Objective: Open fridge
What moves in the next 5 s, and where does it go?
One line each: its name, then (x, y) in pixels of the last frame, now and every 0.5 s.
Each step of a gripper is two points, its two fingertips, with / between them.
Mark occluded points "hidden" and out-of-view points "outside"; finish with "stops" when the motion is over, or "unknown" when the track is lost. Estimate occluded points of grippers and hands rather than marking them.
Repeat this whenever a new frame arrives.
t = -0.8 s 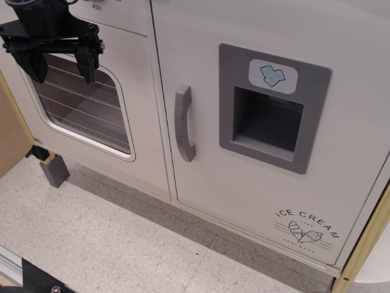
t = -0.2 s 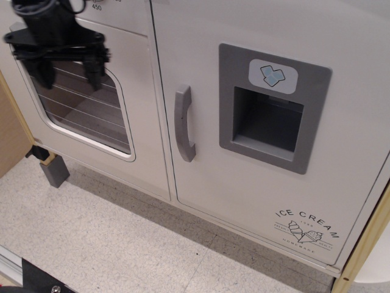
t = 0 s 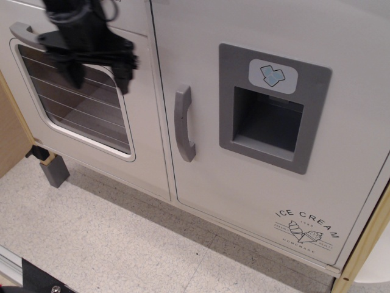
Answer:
white toy fridge door: (272, 107) (272, 107) (272, 107) (272, 107) (272, 107) (268, 112) (263, 121) (264, 118) (266, 115) stops
black robot gripper: (78, 88)/(124, 94) (110, 110)/(154, 120) (136, 125)/(179, 138) (149, 122)/(191, 135) (162, 117)/(196, 127) (165, 127)/(187, 133) (158, 143)/(174, 147) (79, 113)/(106, 112) (0, 83)/(38, 78) (22, 54)/(69, 42) (55, 39)/(106, 25)

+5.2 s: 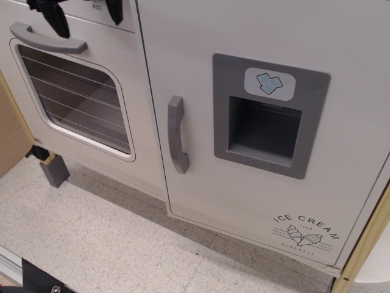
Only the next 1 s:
white toy fridge door: (266, 115) (264, 118) (255, 129)
black robot gripper: (67, 38)/(118, 25) (81, 52)/(131, 41) (76, 88)/(126, 76)

